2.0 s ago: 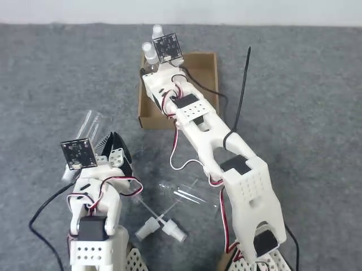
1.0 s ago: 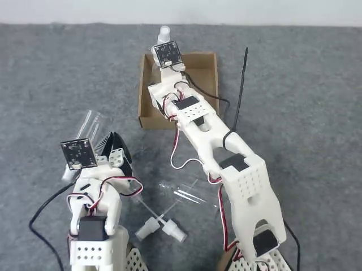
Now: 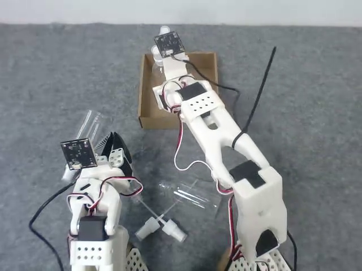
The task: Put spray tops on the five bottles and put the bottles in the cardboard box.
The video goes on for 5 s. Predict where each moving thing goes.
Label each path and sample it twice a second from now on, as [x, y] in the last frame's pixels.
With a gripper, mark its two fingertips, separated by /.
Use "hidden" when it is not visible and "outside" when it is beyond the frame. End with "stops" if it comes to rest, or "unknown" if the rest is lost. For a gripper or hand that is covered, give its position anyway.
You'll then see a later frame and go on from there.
left gripper: [111, 133]/[115, 133] [111, 133]/[115, 133] [111, 133]/[115, 133] [105, 133]/[109, 133] [95, 133]/[98, 133] [89, 133]/[93, 133] [85, 133]/[89, 133] [81, 133]/[84, 132] stops
right gripper: [158, 92]/[182, 83] [162, 95]/[186, 86] [167, 99]/[191, 90] [161, 121]/[184, 106] [162, 142]/[183, 124] [167, 174]/[184, 153] [171, 195]/[185, 171] [174, 205]/[187, 180] [177, 211]/[189, 185] [177, 208]/[189, 183] [176, 206]/[189, 181]

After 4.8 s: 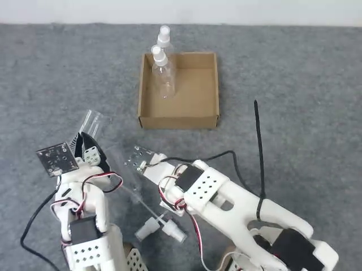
clear plastic bottle: hidden hidden hidden hidden hidden [198, 193] [197, 192] [197, 191] [197, 191] [197, 191] [204, 183]
left gripper: [78, 133]/[82, 132] [78, 133]/[82, 132] [78, 133]/[82, 132] [78, 133]/[82, 132] [78, 133]/[82, 132] [79, 133]/[83, 133] [81, 140]/[85, 140] [85, 146]/[89, 145] [88, 148]/[92, 147] [89, 150]/[93, 150] [94, 158]/[122, 156]
right gripper: [176, 207]/[189, 181] [176, 206]/[189, 181] [175, 205]/[188, 181] [176, 203]/[188, 182] [178, 202]/[189, 184] [183, 197]/[196, 181] [183, 193]/[198, 178] [183, 193]/[197, 178] [183, 193]/[197, 178] [183, 193]/[197, 178] [189, 182]/[205, 169]

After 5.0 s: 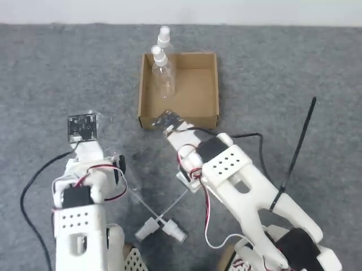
clear plastic bottle: [204, 183] [208, 180] [211, 177] [218, 171] [225, 164] [227, 161] [227, 161] stops
clear plastic bottle: [124, 171] [125, 171] [130, 170] [138, 167] [140, 167] [140, 167] [140, 167] [139, 167] [138, 167] [135, 166] [133, 163]
white spray top with tube: [162, 219] [162, 219] [162, 218] [164, 215] [164, 215] [165, 216] [166, 218] [167, 220] [172, 216] [174, 213] [170, 220]
left gripper: [94, 158]/[122, 156] [89, 162]/[115, 155] [88, 165]/[113, 154] [99, 164]/[126, 162] [118, 177]/[144, 192] [131, 185]/[151, 209] [140, 189]/[153, 216] [144, 193]/[153, 221] [145, 195]/[155, 220] [141, 195]/[154, 216] [144, 196]/[161, 222]
right gripper: [189, 182]/[205, 169] [194, 177]/[210, 166] [197, 173]/[214, 163] [206, 167]/[224, 159] [213, 158]/[233, 152] [215, 155]/[235, 150] [215, 155]/[235, 150] [215, 155]/[235, 150] stops

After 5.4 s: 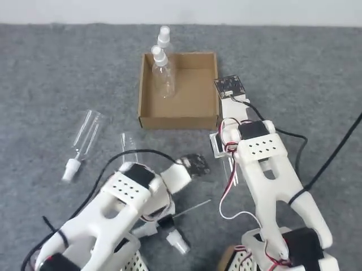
clear plastic bottle: [230, 158] [230, 158] [230, 158] [230, 158] [230, 158] [230, 158] [242, 153] [249, 150] [252, 148] stops
white spray top with tube: [165, 220] [164, 219] [164, 219] [162, 216] [150, 206] stops
left gripper: [147, 196]/[168, 229] [152, 195]/[173, 227] [154, 195]/[177, 220] [154, 196]/[169, 212] [148, 192]/[161, 207] [144, 189]/[162, 207] [146, 190]/[168, 220] [152, 193]/[166, 226] [163, 202]/[170, 235] [169, 212]/[173, 246] [173, 213]/[175, 241]
right gripper: [218, 151]/[238, 147] [218, 151]/[238, 147] [218, 151]/[238, 147] [218, 151]/[238, 147] [218, 151]/[238, 147] [218, 151]/[238, 147] [230, 145]/[250, 143] [238, 142]/[258, 140] [242, 140]/[262, 139] stops

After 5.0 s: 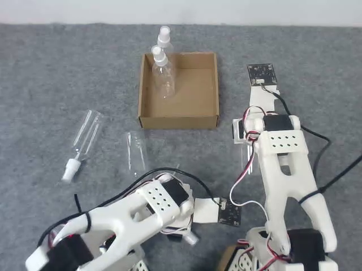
white spray top with tube: [173, 225] [177, 223] [170, 199] [173, 201] [173, 201] [173, 201] [173, 201] [173, 201] hidden hidden hidden
left gripper: [173, 213]/[175, 241] [175, 218]/[176, 235] [165, 195]/[169, 211] [161, 191]/[172, 215] [175, 195]/[183, 228] [183, 194]/[187, 229] [182, 193]/[184, 226] [183, 196]/[184, 218] [184, 196]/[186, 212] [186, 194]/[190, 206] [189, 190]/[195, 197]

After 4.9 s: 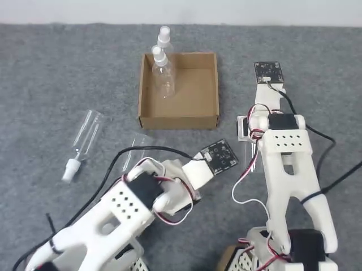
clear plastic bottle: [256, 145] [256, 145] [253, 145] [249, 146] [246, 147] [238, 146] [231, 146] [226, 146] [214, 151] [198, 160] [190, 164]
white spray top with tube: hidden [184, 191] [170, 160] [159, 150] [148, 141] [135, 134] [122, 128] [112, 124] [98, 121] stops
left gripper: [188, 193]/[193, 201] [194, 177]/[201, 183] [167, 147]/[182, 151] [152, 137]/[167, 138] [136, 128]/[153, 126] [121, 123]/[137, 117] [108, 120]/[122, 110] [97, 117]/[109, 105] [82, 119]/[88, 104] stops
right gripper: [245, 136]/[266, 135] [245, 136]/[266, 135] [242, 137]/[263, 135] [235, 137]/[258, 134] [228, 137]/[253, 132] [221, 137]/[246, 131] [214, 137]/[239, 131] [208, 141]/[234, 133] [197, 148]/[221, 137] [181, 161]/[203, 143] [175, 166]/[194, 145]

